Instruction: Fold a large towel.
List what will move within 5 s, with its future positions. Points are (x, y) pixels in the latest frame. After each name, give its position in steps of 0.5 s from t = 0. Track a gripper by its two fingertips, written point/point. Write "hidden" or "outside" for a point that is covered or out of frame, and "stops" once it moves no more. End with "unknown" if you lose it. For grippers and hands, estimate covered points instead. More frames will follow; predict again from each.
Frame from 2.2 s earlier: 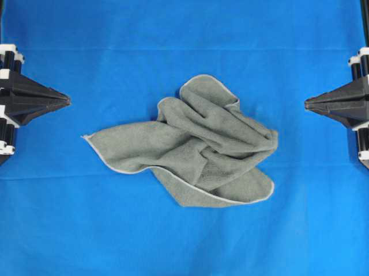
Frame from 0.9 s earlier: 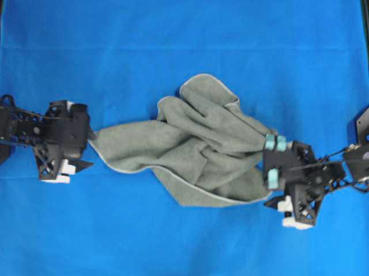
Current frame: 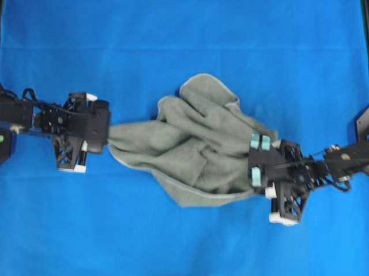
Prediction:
grey towel: (197, 144) (193, 143) (190, 114) (187, 85) (185, 57) (208, 138) (210, 107) (215, 82) (218, 95) (217, 119) (214, 124)
robot's left gripper: (110, 138)/(110, 142) (104, 115)/(104, 121) (85, 13)/(86, 20) outside (37, 32)/(36, 41) (5, 57)/(2, 68) (66, 11)/(67, 18) outside (105, 42)/(106, 48) (120, 126)/(120, 131) (123, 171)/(122, 176)
robot's right gripper: (254, 197)/(254, 186) (260, 186)/(258, 171) (304, 24)/(311, 9) outside outside outside outside outside (321, 24)/(332, 15) (307, 135)/(312, 124) (311, 175)/(315, 165)

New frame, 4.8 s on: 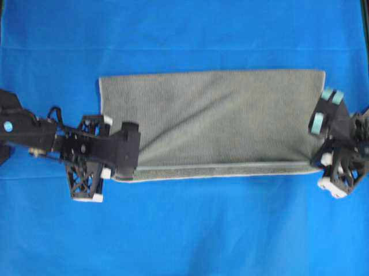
grey towel: (214, 124) (214, 125) (214, 127) (214, 127) (214, 126) (214, 126) (216, 119) (219, 111) (221, 103) (236, 112) (255, 127)
robot's left gripper: (123, 164)/(122, 169) (124, 170)/(124, 177) (133, 149)/(128, 183) (139, 79)/(141, 110) (132, 64)/(136, 92) (131, 78)/(131, 83) (123, 73)/(124, 77) (115, 63)/(116, 69) (123, 127)/(122, 134) (179, 215)/(178, 223) (248, 252)/(247, 260)
robot's right gripper: (308, 165)/(312, 155) (309, 172)/(313, 162) (304, 167)/(315, 136) (306, 90)/(329, 64) (295, 85)/(314, 62) (299, 80)/(305, 71) (303, 57)/(310, 49) (325, 27)/(333, 18) (315, 12)/(323, 1) outside outside

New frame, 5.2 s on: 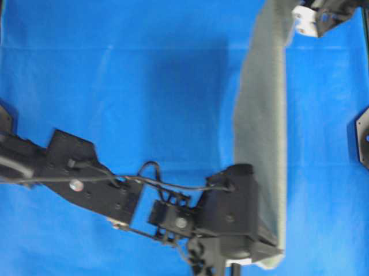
grey towel: (262, 132) (269, 135) (231, 140) (218, 137) (212, 137) (206, 139) (206, 139) (206, 139) (207, 136) (207, 132) (206, 140)
robot's left gripper: (274, 262)/(273, 270) (254, 256)/(254, 263) (173, 242)/(175, 246) (166, 234)/(170, 250) (155, 223)/(159, 251) (149, 153)/(149, 183) (161, 54)/(168, 81) (164, 20)/(175, 41) (170, 24)/(177, 37) (171, 13)/(173, 17) (163, 5)/(165, 10)
robot's right gripper: outside outside (190, 11)/(196, 1) (185, 13)/outside (193, 18)/outside (253, 44)/(268, 7) (261, 47)/(278, 16) (243, 44)/(257, 19) (233, 42)/(245, 21) (247, 26)/(252, 17) (255, 12)/(262, 0)

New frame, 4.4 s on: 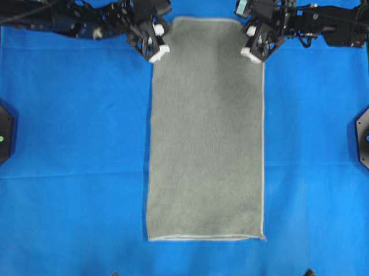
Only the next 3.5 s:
grey towel: (207, 130) (206, 138) (206, 147) (205, 155) (205, 159) (205, 160) stops
robot's left gripper: (169, 23)/(171, 26) outside (154, 104)/(154, 110) (154, 179)/(153, 184) (156, 199)/(155, 204) (163, 192)/(153, 226) (150, 216)/(136, 250) (125, 190)/(106, 229)
robot's right gripper: (244, 33)/(249, 23) outside (257, 101)/(260, 88) (256, 174)/(257, 162) (253, 187)/(253, 175) (253, 205)/(253, 173) (262, 238)/(257, 202) (295, 201)/(285, 157)

